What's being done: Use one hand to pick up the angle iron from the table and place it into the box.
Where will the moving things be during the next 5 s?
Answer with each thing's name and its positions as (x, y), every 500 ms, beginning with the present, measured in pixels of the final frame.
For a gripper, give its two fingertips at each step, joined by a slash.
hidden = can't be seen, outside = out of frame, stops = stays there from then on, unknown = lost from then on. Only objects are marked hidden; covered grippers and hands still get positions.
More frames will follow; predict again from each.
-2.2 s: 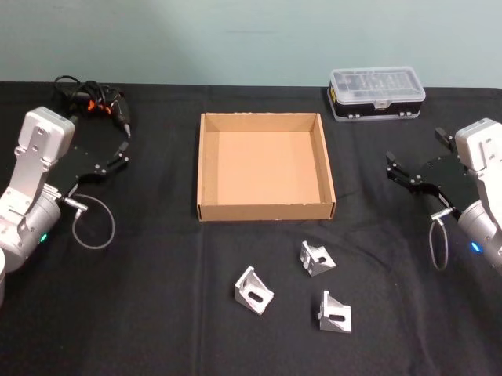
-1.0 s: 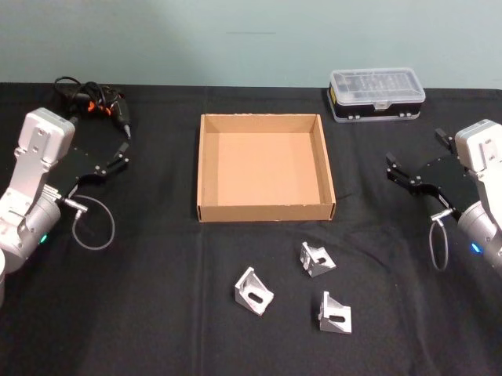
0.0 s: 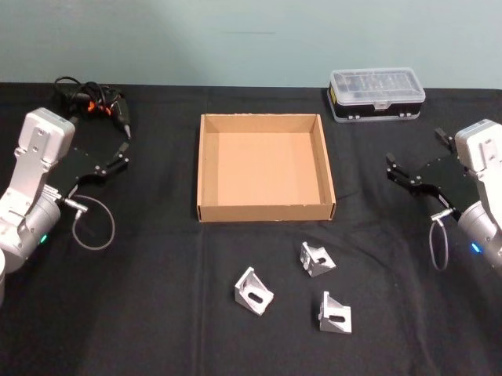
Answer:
robot's right gripper: (390, 157)/(436, 133) (388, 119)/(436, 90) (365, 115)/(407, 77) (329, 154)/(361, 111) (309, 196)/(333, 149) (315, 240)/(335, 193) (315, 270)/(333, 225) (310, 279)/(329, 235) (299, 281)/(319, 239) (291, 280)/(311, 237) (291, 281)/(312, 239)

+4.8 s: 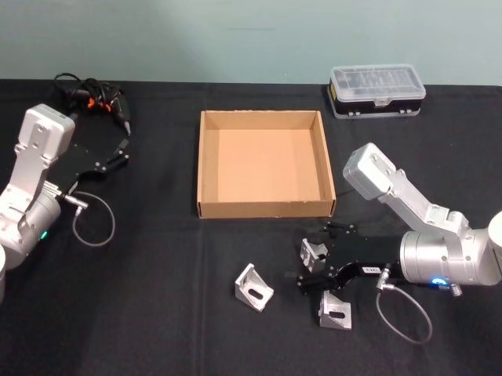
silver angle bracket: (317, 258) (317, 258) (317, 258) (317, 257) (314, 249) (308, 240) (291, 163) (286, 127) (283, 135) (287, 145) (288, 161)
robot's right gripper: (290, 281)/(310, 238) (294, 283)/(315, 240) (303, 281)/(323, 240) (307, 264)/(320, 242) (311, 249)/(314, 244) (306, 239)/(309, 234) (292, 162)/(295, 157) (284, 129)/(288, 125) (280, 137)/(283, 133) (281, 148)/(284, 144) (282, 155)/(288, 146)

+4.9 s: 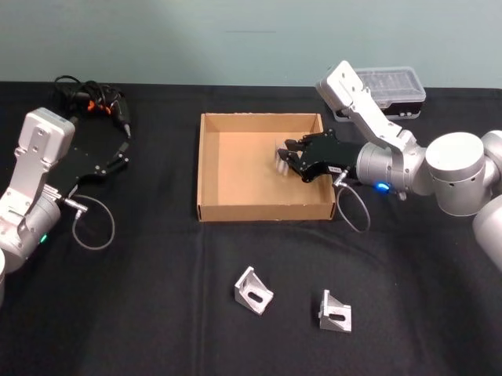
robot's right gripper: (283, 152)/(288, 146) (275, 159)/(292, 138) (270, 161)/(297, 127) (270, 128)/(299, 90) (288, 155)/(313, 110) (294, 227)/(312, 177) (313, 277)/(324, 222) (328, 304)/(336, 250) (330, 321)/(339, 268) (329, 336)/(338, 283) (325, 335)/(334, 283)

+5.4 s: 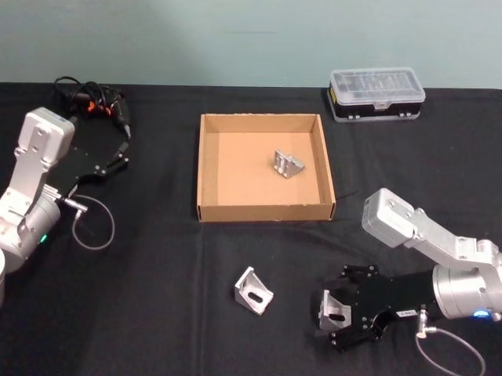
silver angle bracket: (334, 313) (334, 312) (334, 311) (321, 270) (304, 219) (289, 182) (278, 166) (281, 164) (289, 170) (288, 190) (288, 190)
robot's right gripper: (322, 335)/(330, 283) (318, 333)/(325, 289) (318, 320)/(322, 296) (311, 308)/(315, 283) (283, 242)/(289, 218) (269, 187)/(278, 165) (256, 170)/(265, 149) (264, 174)/(273, 154) (273, 179)/(282, 159) (274, 185)/(288, 156) (272, 189)/(292, 148)

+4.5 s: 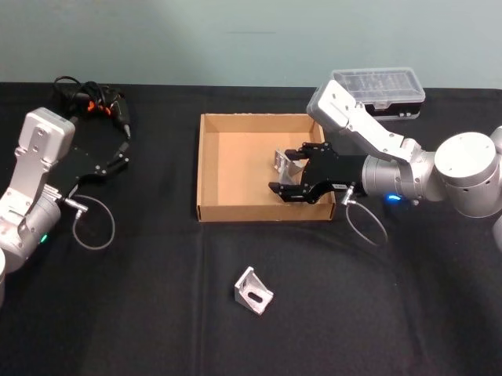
robot's right gripper: (274, 185)/(288, 156) (272, 189)/(292, 148) (273, 162)/(297, 121) (264, 127)/(295, 84) (244, 173)/(273, 126) (240, 233)/(268, 186) (243, 282)/(268, 234) (243, 296)/(267, 248) (237, 304)/(260, 256) (232, 307)/(254, 260) (229, 302)/(246, 265)

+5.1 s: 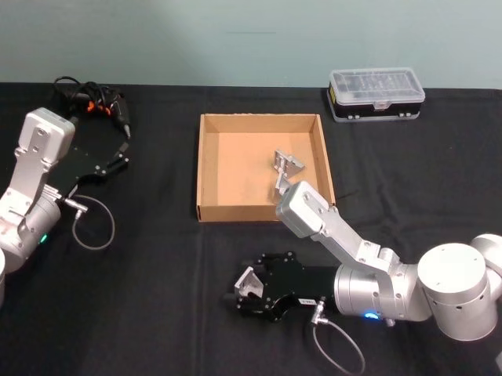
silver angle bracket: (253, 291) (250, 280) (243, 230) (244, 164) (247, 159) (249, 155) (247, 167) (246, 172) stops
robot's right gripper: (230, 299)/(245, 267) (234, 292)/(244, 270) (222, 232)/(233, 210) (229, 158)/(242, 139) (232, 150)/(246, 133) (234, 158)/(247, 142) (227, 165)/(249, 139) (229, 148)/(262, 116) (289, 109)/(330, 81) (332, 127)/(377, 103) (329, 125)/(373, 101)

